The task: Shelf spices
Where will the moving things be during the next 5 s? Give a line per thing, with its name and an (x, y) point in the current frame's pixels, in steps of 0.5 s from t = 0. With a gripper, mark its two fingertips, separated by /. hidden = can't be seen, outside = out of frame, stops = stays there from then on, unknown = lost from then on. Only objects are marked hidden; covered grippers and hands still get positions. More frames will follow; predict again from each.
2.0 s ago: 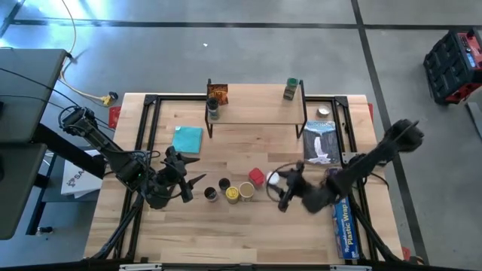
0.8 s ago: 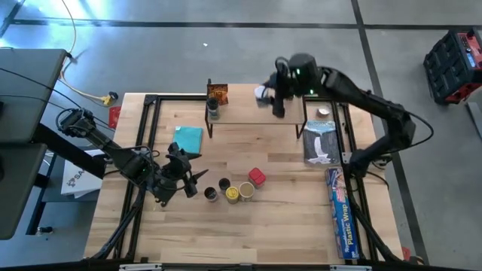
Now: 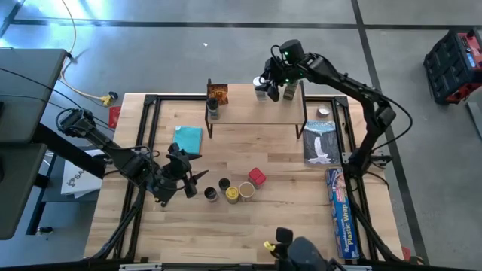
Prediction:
white-capped spice bottle: (260, 89) (261, 88) (261, 88) (264, 87) (266, 87) (268, 87) (272, 87) (275, 87) stops
robot's right gripper: (255, 88)/(257, 80) (256, 87)/(258, 79) (258, 88)/(259, 79) (260, 89)/(262, 78) (262, 84)/(265, 73) (260, 84)/(262, 76) (265, 82)/(267, 76) (271, 82)/(273, 77) (275, 76)/(278, 70) (267, 124)/(267, 116) (264, 195)/(263, 187)

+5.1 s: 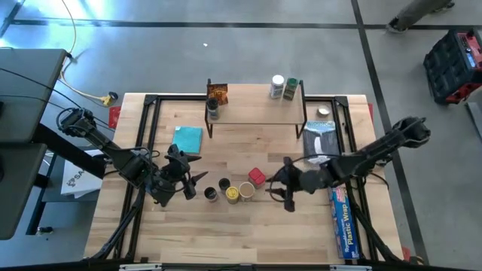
red spice tin: (257, 178) (257, 178) (257, 178) (257, 172) (254, 153) (251, 134) (249, 114) (249, 111) (252, 105) stops
robot's right gripper: (266, 191)/(266, 183) (267, 190)/(271, 177) (255, 186)/(263, 175) (254, 177)/(262, 168) (257, 174)/(263, 167) (256, 153)/(259, 144) (250, 117)/(252, 108) (250, 112)/(253, 105) (252, 110)/(257, 98) (253, 103)/(258, 90) (249, 103)/(250, 102)

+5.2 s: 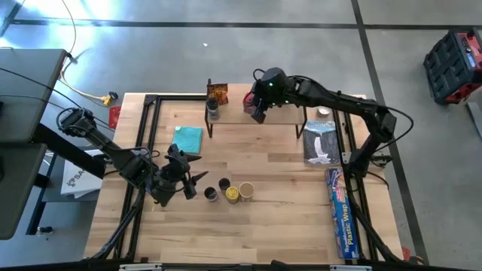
red spice tin: (251, 104) (256, 97) (261, 91) stops
robot's left gripper: (202, 158)/(208, 171) (202, 158)/(208, 172) (202, 158)/(208, 172) (202, 158)/(208, 172) (202, 158)/(208, 172) (202, 158)/(208, 172) (202, 158)/(208, 172) (204, 168)/(210, 182) (207, 183)/(215, 193) (211, 183)/(218, 193) (205, 185)/(209, 195)
robot's right gripper: (249, 101)/(250, 100) (256, 94)/(256, 93) (259, 90)/(259, 89) (257, 88)/(258, 86) (263, 97)/(263, 95) (264, 91)/(265, 90) (258, 103)/(259, 101) (256, 162)/(256, 162) (265, 180)/(265, 180) (265, 175)/(265, 175) (265, 175)/(265, 175)

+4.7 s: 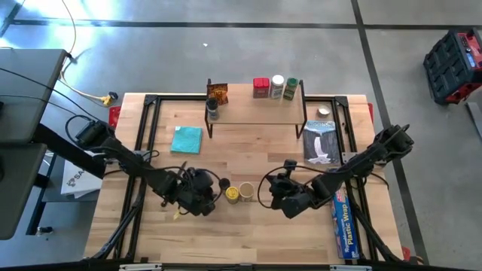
purple spice jar with black cap: (211, 195) hidden hidden (236, 141) (245, 125) (250, 140) (257, 155) (264, 170) (267, 176) stops
robot's left gripper: (210, 184)/(217, 195) (202, 182)/(205, 193) (212, 174)/(215, 185) (234, 120)/(237, 131) (247, 115)/(249, 126) (254, 138)/(255, 149) (271, 166)/(270, 176) (269, 167)/(268, 178) (258, 149)/(259, 163) (219, 141)/(225, 155) (207, 146)/(214, 159)
robot's right gripper: (265, 176)/(265, 176) (265, 175)/(265, 175) (265, 176)/(265, 176) (265, 176)/(265, 176) (268, 176)/(268, 176) (286, 171)/(286, 171) (295, 180)/(295, 180) (295, 180)/(295, 179) (279, 182)/(284, 170) (271, 177)/(275, 165) (258, 180)/(262, 167)

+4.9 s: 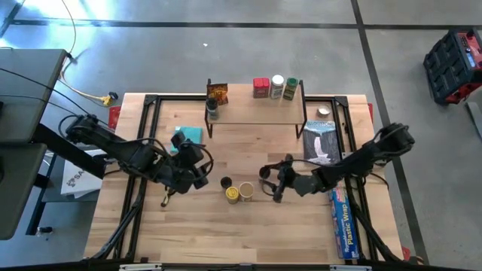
purple spice jar with black cap: (264, 175) (262, 177) (261, 177) hidden hidden hidden (244, 112) (252, 101) (257, 107) stops
robot's right gripper: (259, 180)/(264, 167) (255, 182)/(258, 171) (261, 180)/(260, 167) (261, 183)/(260, 168) (260, 182)/(260, 171) (256, 171)/(255, 161) (248, 113)/(251, 103) (252, 102)/(255, 94) (258, 106)/(262, 98) (254, 107)/(256, 99) (243, 103)/(247, 92)

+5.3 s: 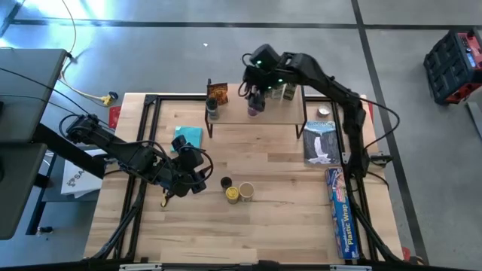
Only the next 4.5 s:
purple spice jar with black cap: (253, 107) (254, 107) (254, 105) (253, 101) (252, 98) (247, 95) (246, 89) (247, 85) stops
robot's left gripper: (206, 150)/(213, 164) (204, 155)/(210, 169) (200, 154)/(207, 168) (200, 153)/(207, 167) (200, 153)/(207, 167) (200, 153)/(207, 167) (199, 153)/(207, 167) (199, 153)/(207, 167) (196, 159)/(204, 173) (196, 159)/(203, 173)
robot's right gripper: (245, 99)/(248, 86) (251, 102)/(252, 97) (250, 107)/(250, 107) (246, 99)/(246, 99) (251, 89)/(251, 89) (247, 88)/(247, 88) (247, 80)/(247, 80) (245, 76)/(245, 76) (261, 110)/(261, 110) (265, 186)/(265, 186)

